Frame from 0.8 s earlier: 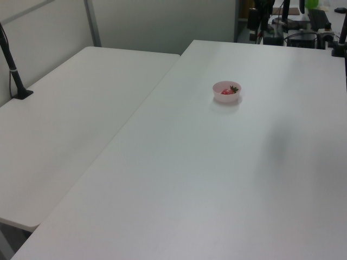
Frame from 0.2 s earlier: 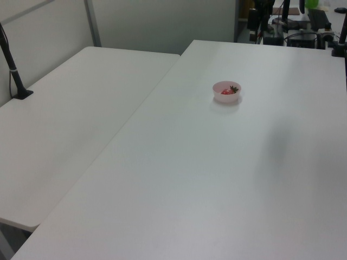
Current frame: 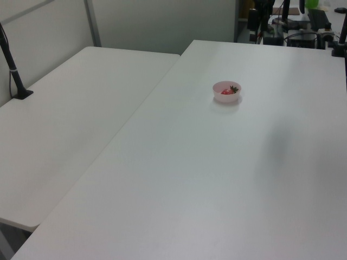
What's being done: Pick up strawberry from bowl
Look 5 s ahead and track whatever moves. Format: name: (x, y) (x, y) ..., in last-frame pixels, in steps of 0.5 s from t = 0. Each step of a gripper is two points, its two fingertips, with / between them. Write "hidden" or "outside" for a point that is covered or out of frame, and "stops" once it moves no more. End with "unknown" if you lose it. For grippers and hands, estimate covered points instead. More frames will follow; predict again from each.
red strawberry: (229, 92) (229, 92) (229, 92) (229, 92) (229, 93) (230, 94) (230, 93) (230, 90) (236, 76) (257, 63) (278, 67)
gripper: (263, 31)/(253, 41) (264, 33)/(258, 43) (249, 49)/(243, 60) (236, 75)/(232, 86) (229, 82)/(225, 94) (227, 90)/(224, 100) (226, 93)/(225, 98) (225, 89)/(223, 94) (225, 78)/(223, 82) (251, 59)/(250, 63) (273, 65)/(272, 70)

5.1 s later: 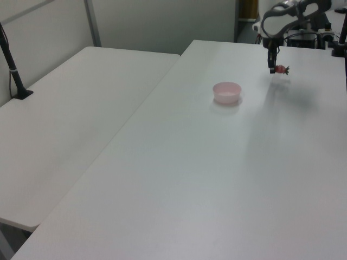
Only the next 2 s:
red strawberry: (280, 69) (279, 77) stops
gripper: (273, 69)/(273, 73) (273, 74)/(272, 81) (269, 56)/(267, 67) (268, 29)/(263, 37) (263, 29)/(253, 36)

